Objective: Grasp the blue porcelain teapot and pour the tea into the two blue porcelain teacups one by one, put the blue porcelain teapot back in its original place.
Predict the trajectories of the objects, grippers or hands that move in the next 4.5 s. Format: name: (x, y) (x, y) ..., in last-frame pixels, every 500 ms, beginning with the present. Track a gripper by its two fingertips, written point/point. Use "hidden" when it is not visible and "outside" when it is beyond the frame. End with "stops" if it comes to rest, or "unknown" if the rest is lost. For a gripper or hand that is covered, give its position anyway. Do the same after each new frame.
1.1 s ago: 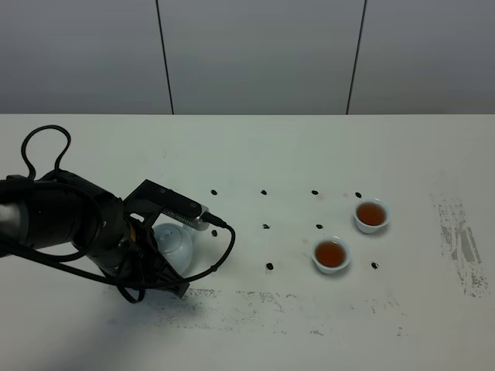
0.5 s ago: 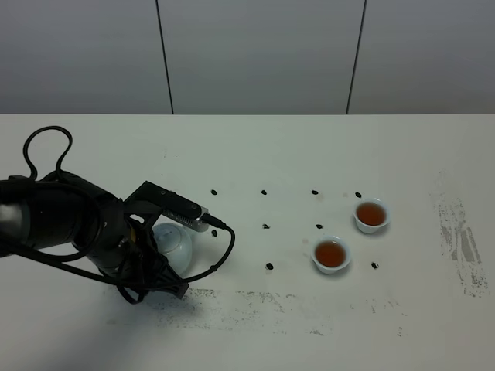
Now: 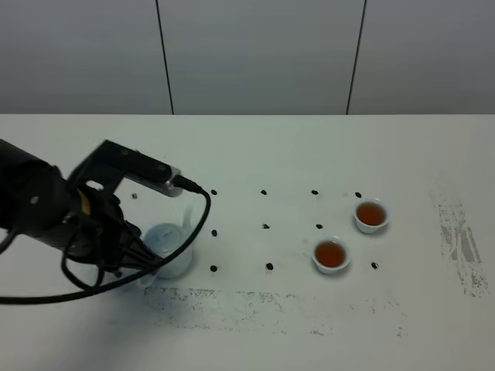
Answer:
black robot gripper: (111, 245)/(136, 256) (54, 237)/(82, 249) outside outside outside outside outside outside outside outside

